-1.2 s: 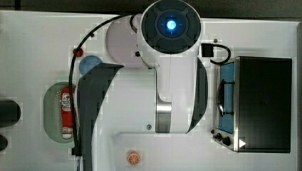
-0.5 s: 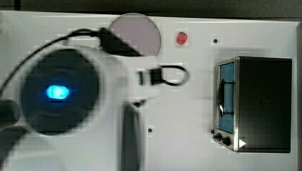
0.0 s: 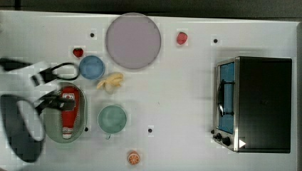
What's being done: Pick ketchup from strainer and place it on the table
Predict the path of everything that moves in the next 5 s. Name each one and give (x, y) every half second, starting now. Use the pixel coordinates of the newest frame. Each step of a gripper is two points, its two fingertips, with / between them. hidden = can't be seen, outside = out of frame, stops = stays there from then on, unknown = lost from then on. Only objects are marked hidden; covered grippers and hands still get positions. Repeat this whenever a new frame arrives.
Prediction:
red ketchup bottle: (69, 111) (69, 111) (69, 111) (69, 111) (69, 111) (61, 109) (54, 96) (58, 78) (119, 59) (152, 59) hidden
gripper: (68, 103)/(38, 96) (45, 121)/(17, 120) (59, 111)/(36, 112) (77, 114)/(57, 113) (75, 111)/(60, 110) (70, 110)/(56, 108) (44, 102)/(27, 97) (60, 82)/(42, 75) (128, 60)/(112, 52) (179, 66)/(164, 58) (171, 80)/(157, 73)

